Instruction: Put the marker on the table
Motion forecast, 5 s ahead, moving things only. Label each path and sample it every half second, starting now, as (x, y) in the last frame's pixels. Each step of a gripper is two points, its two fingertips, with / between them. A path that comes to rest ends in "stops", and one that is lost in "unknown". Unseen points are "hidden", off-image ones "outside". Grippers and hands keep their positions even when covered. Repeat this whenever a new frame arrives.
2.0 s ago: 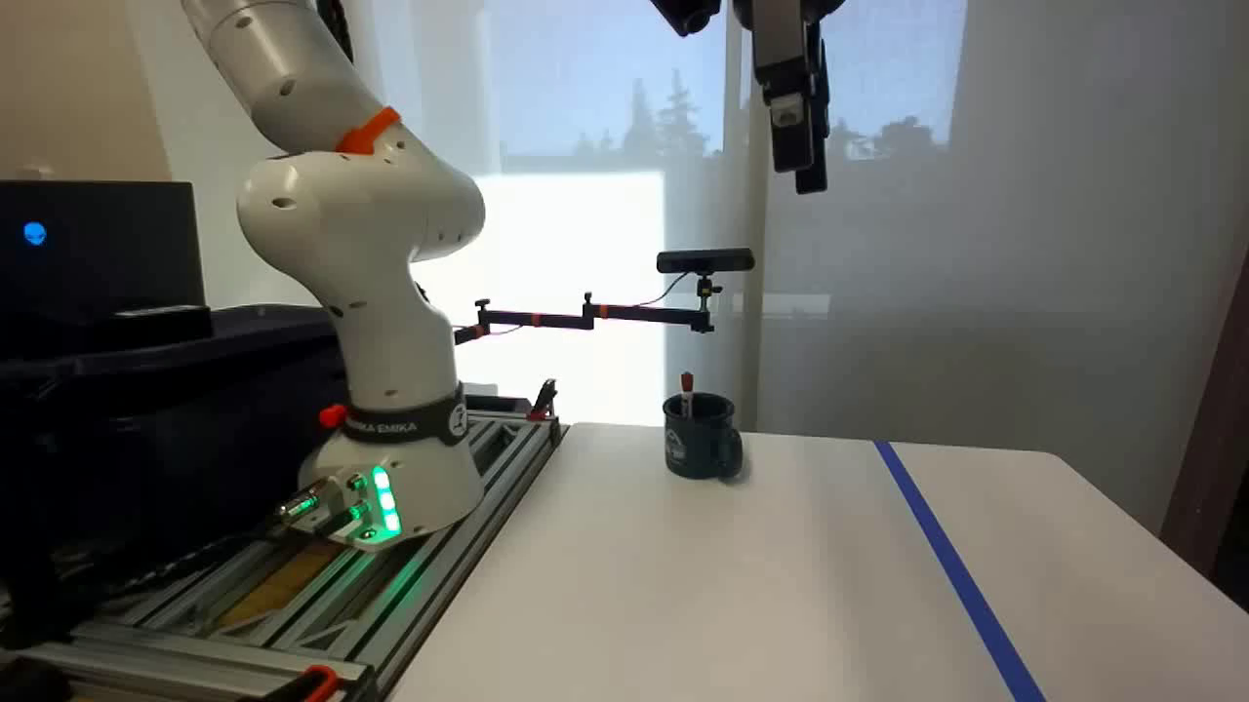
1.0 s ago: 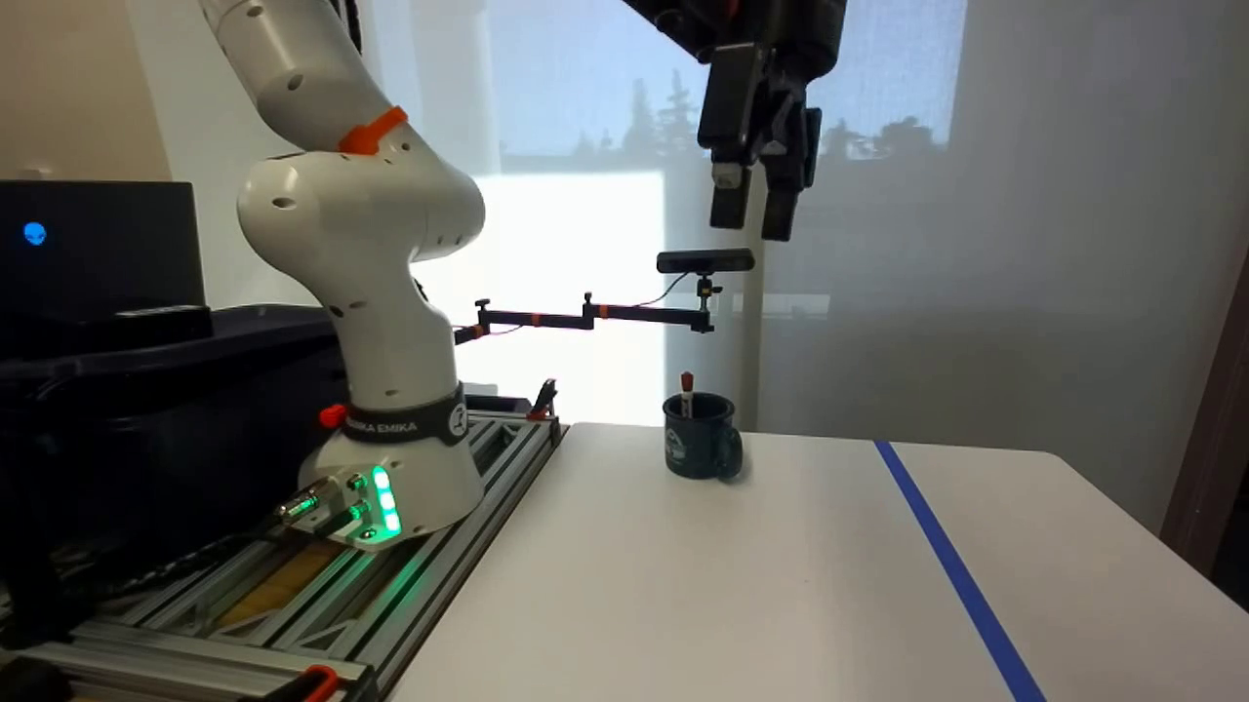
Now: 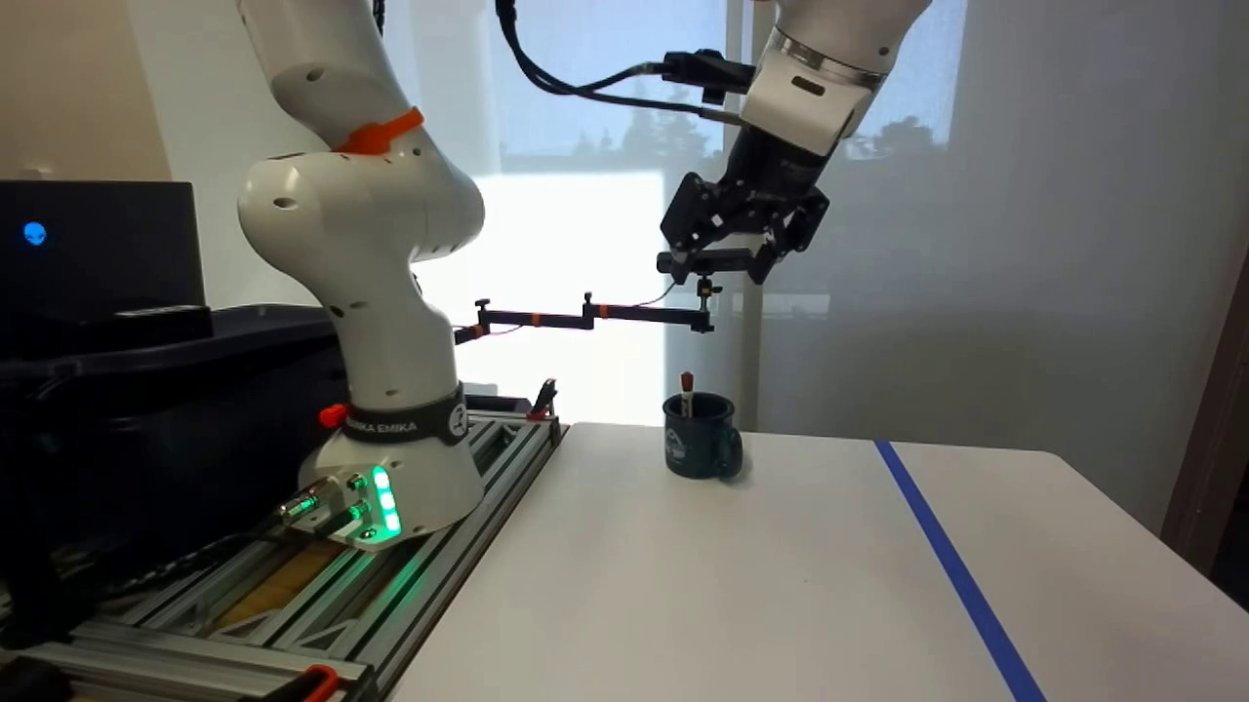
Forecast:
gripper: (676, 282)/(749, 282) (661, 293)/(734, 303) (654, 334)/(723, 342) (692, 347)/(763, 349) (692, 365)/(762, 370) (687, 387)/(754, 394) (674, 397)/(738, 405) (661, 392)/(722, 401) (658, 385)/(718, 392) (658, 377)/(716, 383) (652, 380)/(709, 386)

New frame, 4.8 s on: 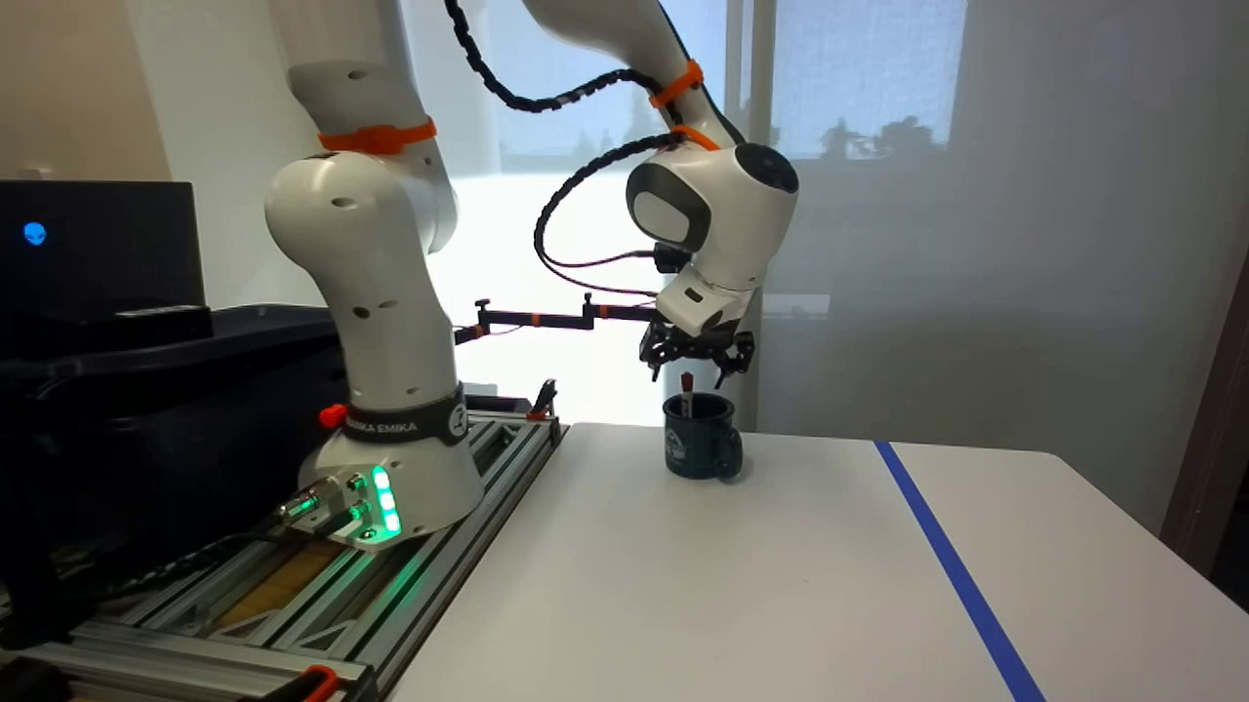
red and white marker: (689, 417) (689, 417) (688, 417) (686, 416) (699, 395) (715, 367) (728, 368) (741, 377) (738, 402) (749, 427) (761, 459)
gripper: (655, 378)/(712, 384) (651, 382)/(706, 388) (665, 389)/(688, 391) (675, 387)/(687, 388) (689, 371)/(701, 371) (705, 341)/(718, 341) (726, 327)/(740, 327) (735, 346)/(750, 347) (730, 378)/(745, 379) (737, 395)/(753, 396) (748, 431)/(764, 431)

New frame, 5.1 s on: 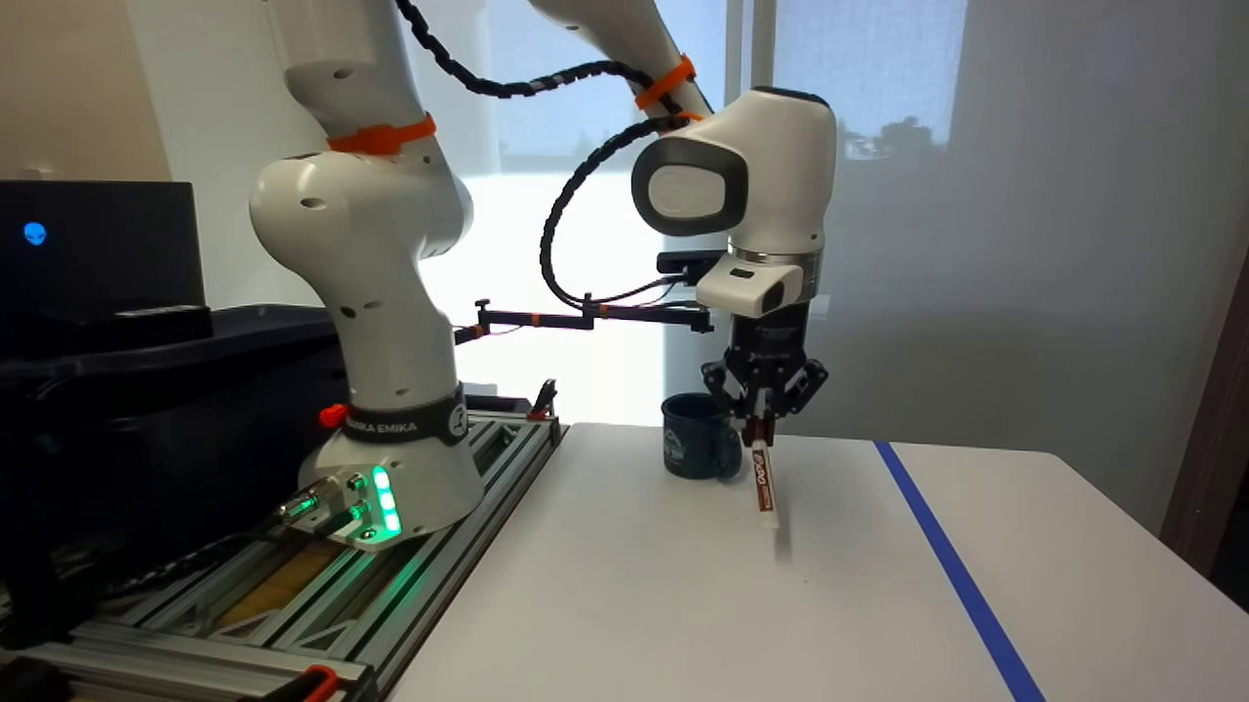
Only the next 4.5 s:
red and white marker: (763, 472) (765, 504) (757, 521) (746, 523) (735, 525) (725, 526) (732, 525) stops
gripper: (748, 443)/(764, 442) (744, 474)/(759, 472) (733, 489)/(747, 487) (708, 490)/(721, 488) (680, 482)/(712, 480) (672, 463)/(734, 461) (674, 436)/(731, 430) (699, 411)/(745, 394) (704, 394)/(744, 372) (702, 395)/(742, 373)

